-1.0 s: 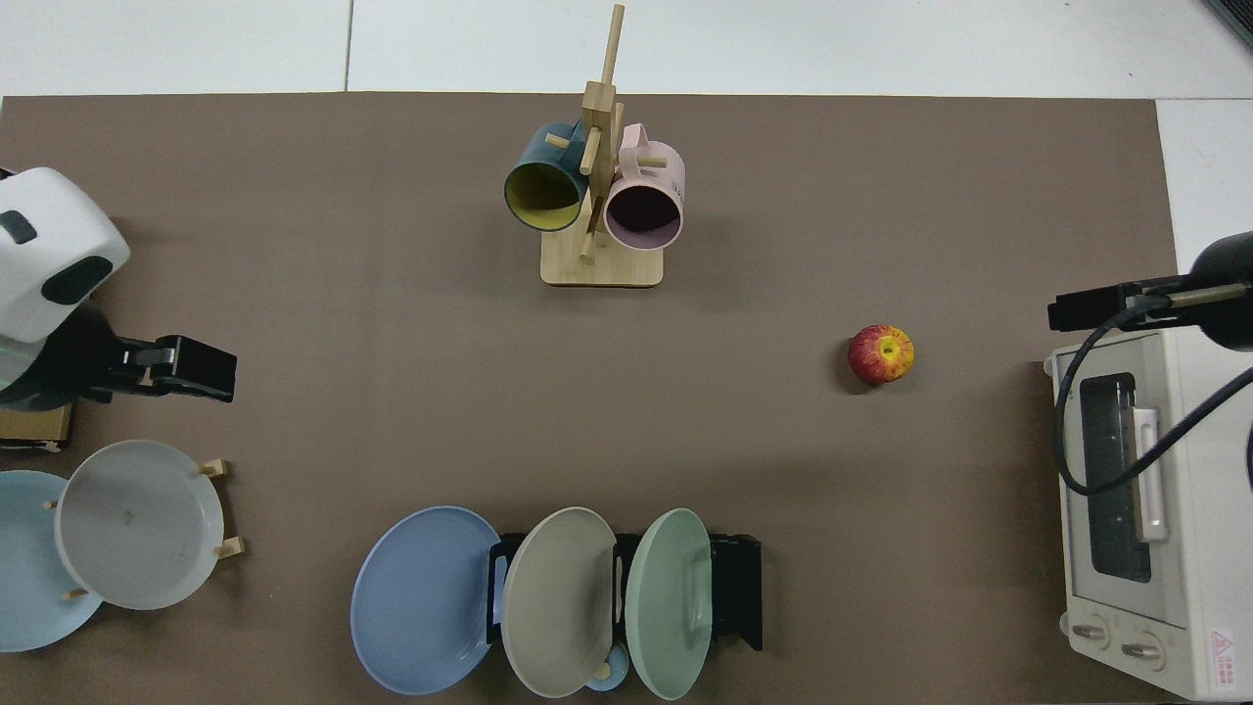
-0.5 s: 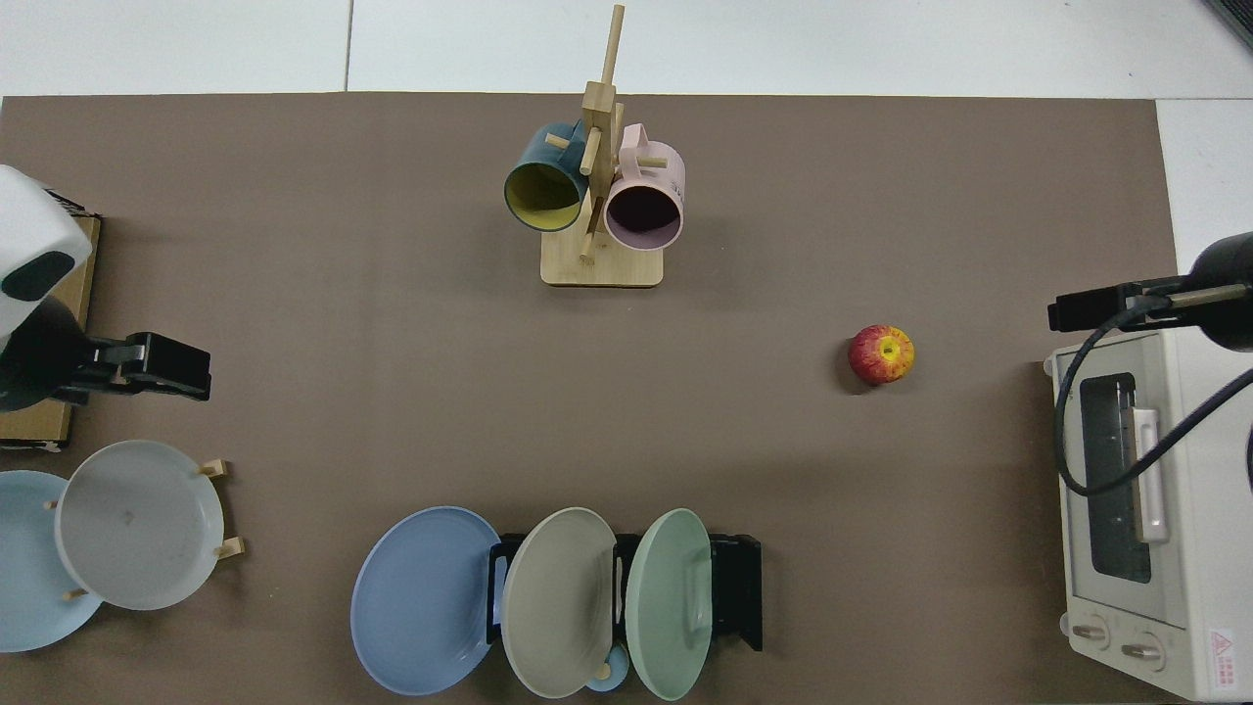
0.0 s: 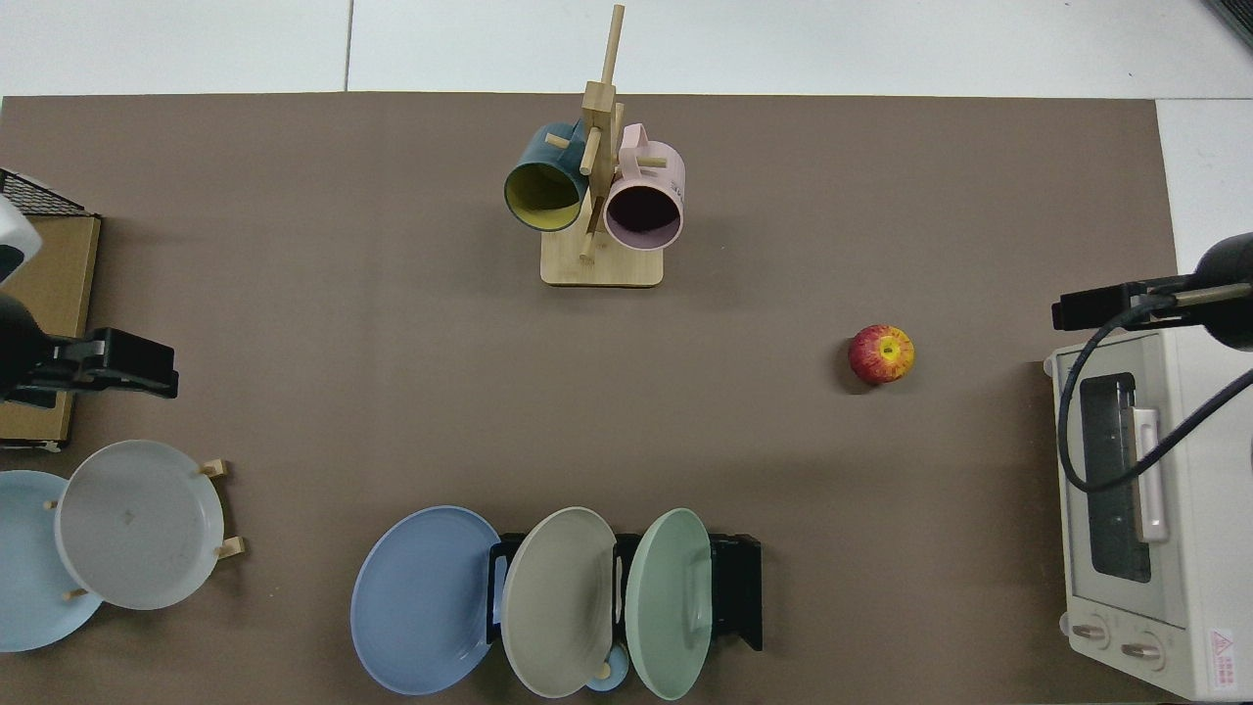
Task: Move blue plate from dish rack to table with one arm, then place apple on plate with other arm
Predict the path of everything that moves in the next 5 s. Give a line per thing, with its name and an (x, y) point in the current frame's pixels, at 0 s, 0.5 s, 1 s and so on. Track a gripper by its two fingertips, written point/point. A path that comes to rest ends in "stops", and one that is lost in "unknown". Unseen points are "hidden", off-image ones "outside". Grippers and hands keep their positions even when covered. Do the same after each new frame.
blue plate: (429, 599) (429, 599) (429, 599) (429, 599) (431, 600) (421, 589) (385, 556) (407, 481) (470, 402) (524, 377) (558, 388)
red apple: (881, 354) (881, 354) (881, 354) (881, 354) (881, 354) (881, 354) (881, 354) (890, 347) (920, 331) (951, 327) (952, 338)
robot's left gripper: (165, 386)/(50, 396) (217, 422)/(103, 426) (344, 499)/(252, 496) (392, 553)/(311, 554) (401, 588)/(327, 586) (385, 601)/(372, 600) (338, 577)/(323, 576) (351, 464)/(338, 466) (413, 410)/(403, 413) (475, 376)/(465, 378) (509, 394)/(497, 395)
robot's right gripper: (1164, 310)/(1062, 318) (1172, 308)/(1069, 315) (1120, 301)/(1019, 302) (999, 287)/(912, 285) (951, 330)/(875, 329) (925, 347)/(855, 346) (909, 356)/(845, 354) (906, 349)/(851, 347) (945, 326)/(884, 323) (981, 324)/(914, 321) (964, 336)/(897, 334)

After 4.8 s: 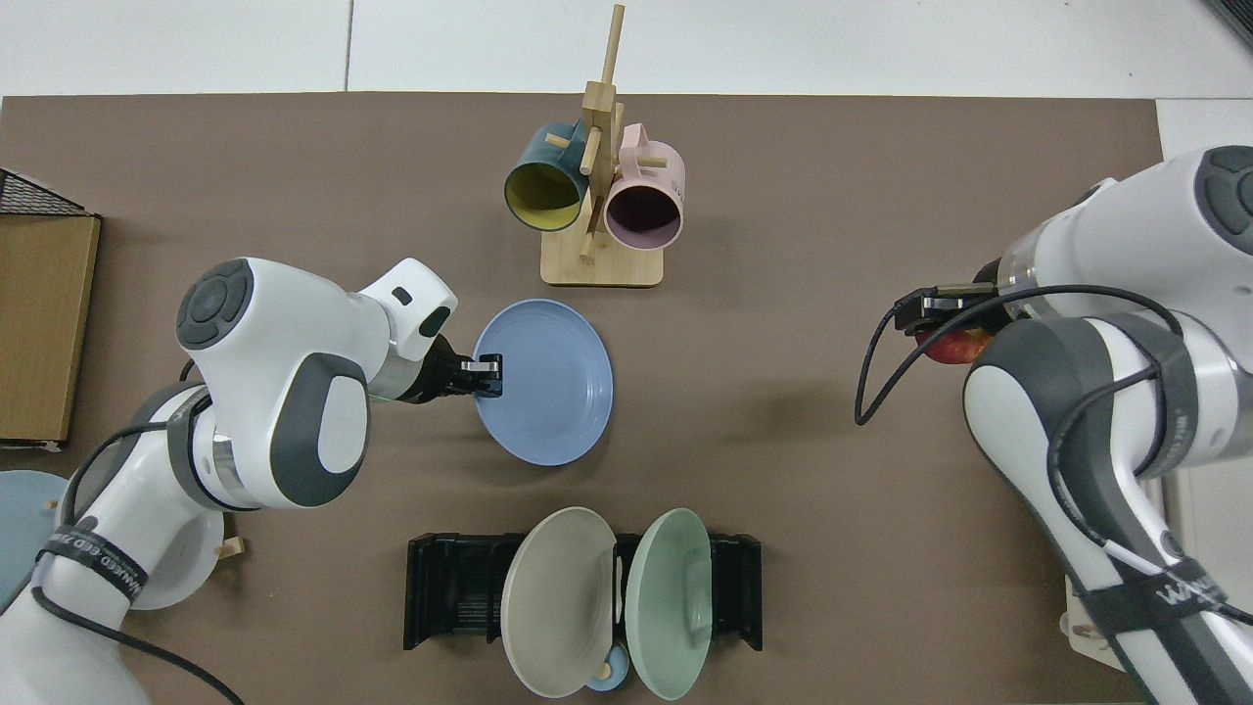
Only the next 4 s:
blue plate: (542, 382) (582, 398) (597, 403) stops
red apple: (955, 335) (947, 342) (908, 350) (800, 361) hidden hidden hidden (591, 398) (591, 398)
robot's left gripper: (498, 387)/(488, 388) (530, 405)/(511, 406) (509, 397)/(452, 396) (363, 387)/(285, 382) (259, 371)/(164, 365) (260, 369)/(146, 360) stops
robot's right gripper: (975, 331)/(907, 329) (964, 338)/(897, 337) (945, 343)/(878, 343) (813, 362)/(749, 362) (688, 368)/(628, 360) (639, 387)/(585, 378) (625, 404)/(563, 391) (646, 376)/(573, 350) (838, 308)/(761, 288)

